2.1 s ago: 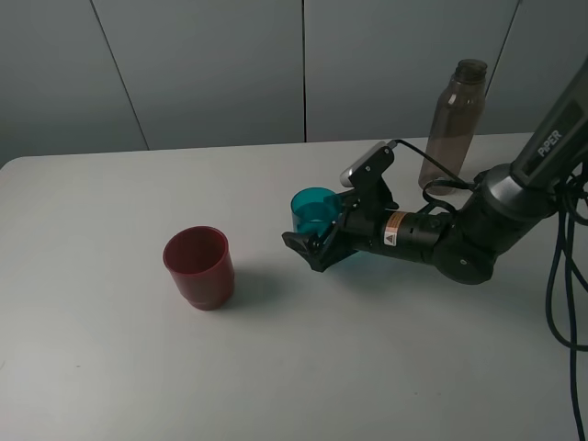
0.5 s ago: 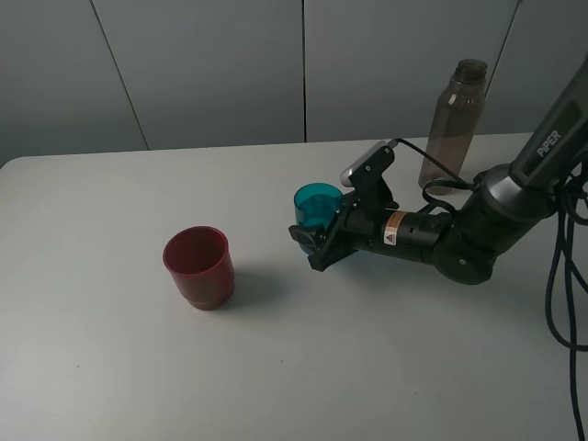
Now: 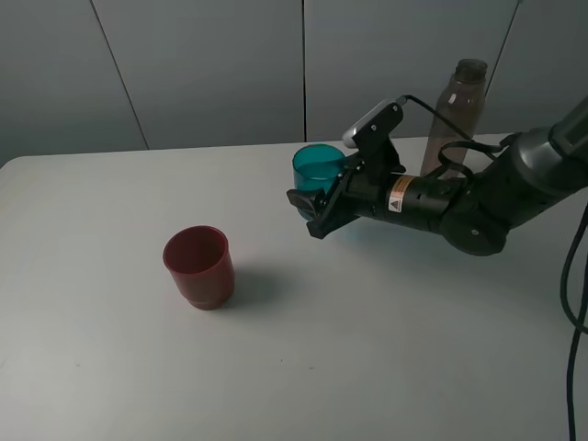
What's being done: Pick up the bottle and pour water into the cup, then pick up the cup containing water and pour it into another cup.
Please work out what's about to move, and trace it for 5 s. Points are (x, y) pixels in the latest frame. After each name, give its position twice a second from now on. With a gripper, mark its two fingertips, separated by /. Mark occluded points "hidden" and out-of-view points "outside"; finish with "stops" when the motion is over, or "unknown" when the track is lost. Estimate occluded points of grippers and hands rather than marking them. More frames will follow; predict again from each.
teal translucent cup: (319, 181) (291, 152) (251, 125) (228, 133) (210, 149) (198, 154) (188, 154) (182, 154) (180, 153) (179, 149) (176, 144)
black robot gripper: (288, 194)/(327, 170) (259, 166)/(299, 143) (220, 141)/(259, 118) (198, 150)/(237, 127) (183, 168)/(221, 142) (176, 182)/(206, 139) (173, 185)/(192, 131) (174, 185)/(175, 126) (177, 182)/(165, 122) (179, 176)/(161, 118) (181, 166)/(155, 112)

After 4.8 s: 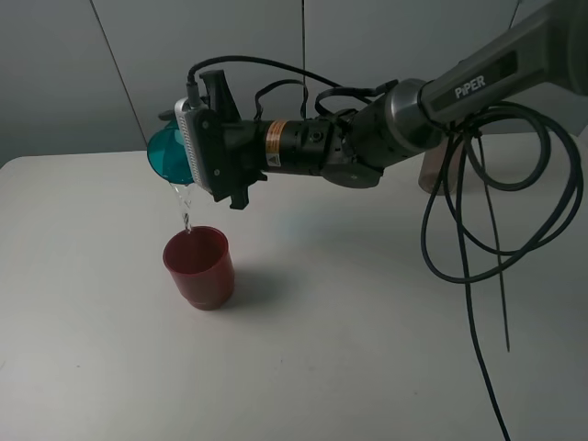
teal translucent cup: (178, 148) (175, 140) (172, 131) (170, 122) (171, 126) (182, 124) (256, 129) (331, 140) (389, 181) (385, 196) (386, 198)
black robot gripper: (180, 173)/(159, 116) (181, 159)/(150, 107) (182, 145)/(143, 101) (182, 132)/(140, 97) (176, 143)/(146, 96) (173, 155)/(181, 96) (233, 151)/(262, 112) (296, 153)/(341, 133) (354, 187)/(396, 172) (353, 199)/(393, 184) (352, 201)/(394, 186)

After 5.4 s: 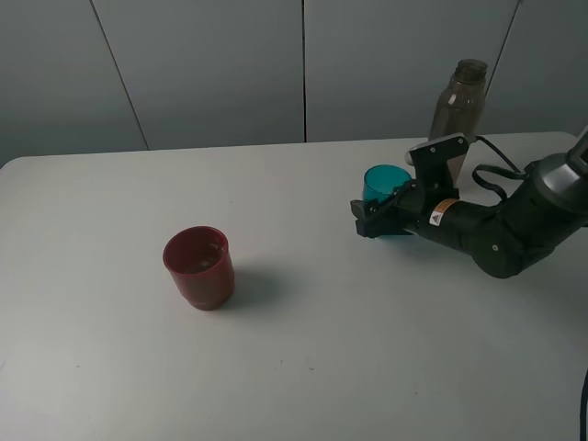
black robot gripper: (351, 203)/(395, 187) (377, 196)/(426, 179) (418, 186)/(458, 172) outside outside outside outside outside outside outside outside

